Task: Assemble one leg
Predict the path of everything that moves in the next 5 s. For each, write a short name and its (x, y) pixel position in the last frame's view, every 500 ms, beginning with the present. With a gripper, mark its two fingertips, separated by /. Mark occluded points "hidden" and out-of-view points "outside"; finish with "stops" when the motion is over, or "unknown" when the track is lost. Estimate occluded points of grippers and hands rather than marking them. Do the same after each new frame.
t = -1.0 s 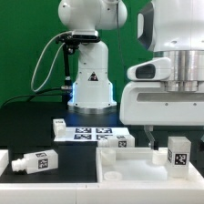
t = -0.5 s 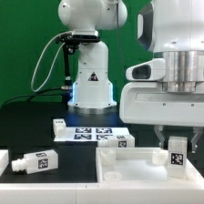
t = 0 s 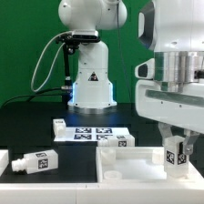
gripper: (172, 148)/(184, 152) (179, 148)/(184, 153) (167, 148)/(197, 154) (161, 149)/(200, 153) (171, 151)/(189, 152) (171, 150)/(185, 154) (178, 149)/(182, 154) (165, 148)/(193, 157) (160, 150)/(197, 155) (168, 151)/(191, 153) (172, 151)/(186, 154)

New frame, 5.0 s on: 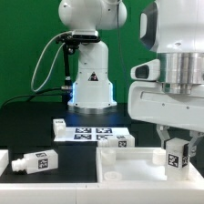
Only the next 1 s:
gripper: (172, 151)/(186, 154) (176, 149)/(182, 154) (179, 150)/(178, 155)

